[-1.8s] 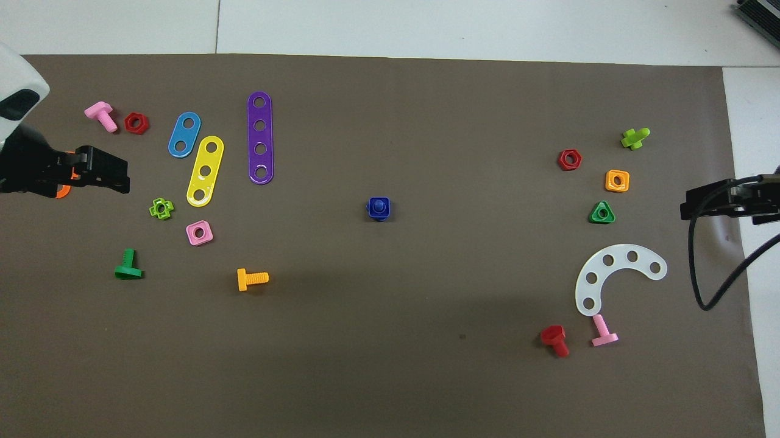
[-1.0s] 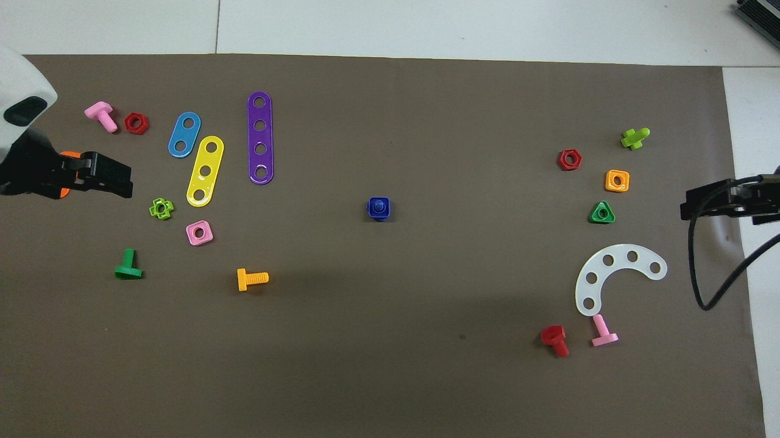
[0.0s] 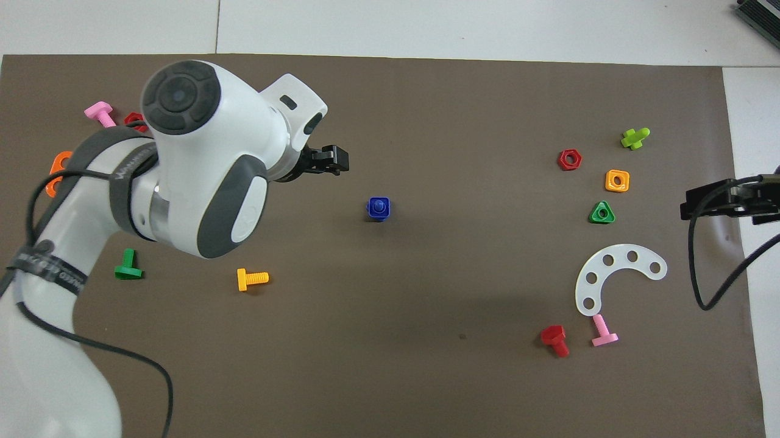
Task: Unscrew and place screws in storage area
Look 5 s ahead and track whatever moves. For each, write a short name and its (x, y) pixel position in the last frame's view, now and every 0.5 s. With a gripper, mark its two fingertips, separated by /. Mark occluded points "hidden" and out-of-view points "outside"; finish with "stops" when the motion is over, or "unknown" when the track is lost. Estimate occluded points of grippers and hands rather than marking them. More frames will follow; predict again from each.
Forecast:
robot's left gripper: (336, 170)/(286, 174) (390, 191)/(347, 191) (397, 198)/(356, 196) (398, 205)/(359, 200) (395, 207)/(358, 201) (390, 211)/(357, 206) (388, 210)/(360, 206) (386, 209)/(363, 205) (386, 207)/(365, 204) (387, 210)/(366, 208) (377, 190)/(354, 189)

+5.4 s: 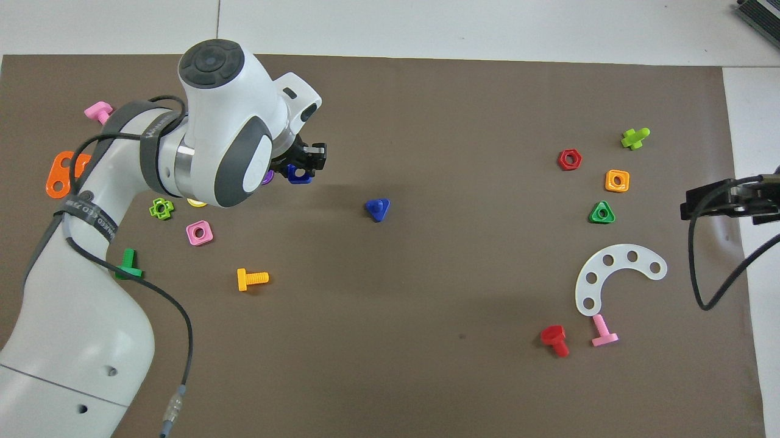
blue square nut: (299, 173) (271, 215) (273, 225) stops
robot's left gripper: (314, 172)/(292, 173) (282, 214)/(261, 213) (287, 223)/(258, 222) (260, 195)/(215, 196) (162, 203)/(110, 208) (124, 194)/(63, 197) stops
robot's right gripper: (754, 215)/(686, 212) (754, 215)/(686, 212) (754, 215)/(686, 212) (754, 215)/(686, 212) (754, 215)/(686, 212) (754, 215)/(686, 212) (737, 210)/(672, 209) (534, 187)/(478, 188) (398, 196)/(353, 196) (394, 204)/(363, 205) (391, 211)/(373, 212)

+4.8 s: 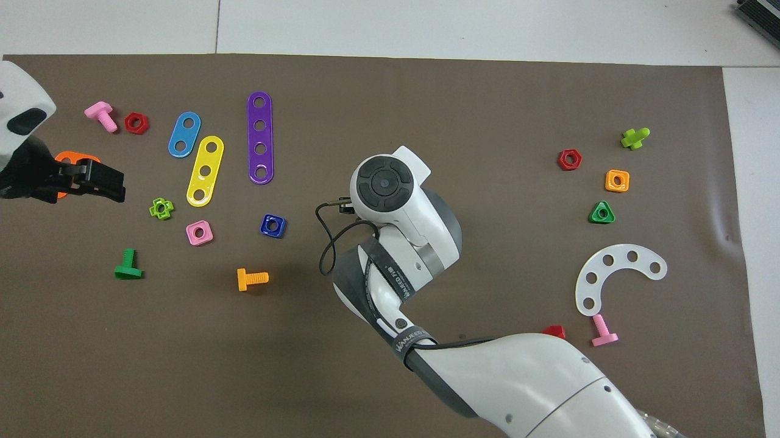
blue screw with triangular head: hidden hidden hidden (580, 193) (571, 203) stops
robot's right gripper: (394, 211)/(370, 212) (386, 210)/(378, 210) (481, 168)/(472, 168) (590, 189)/(582, 191) (583, 204)/(574, 205) (599, 195)/(567, 198) (692, 184)/(635, 184) outside/(714, 220) (768, 225)/(701, 220) (760, 237)/(693, 233) (761, 237)/(694, 233)

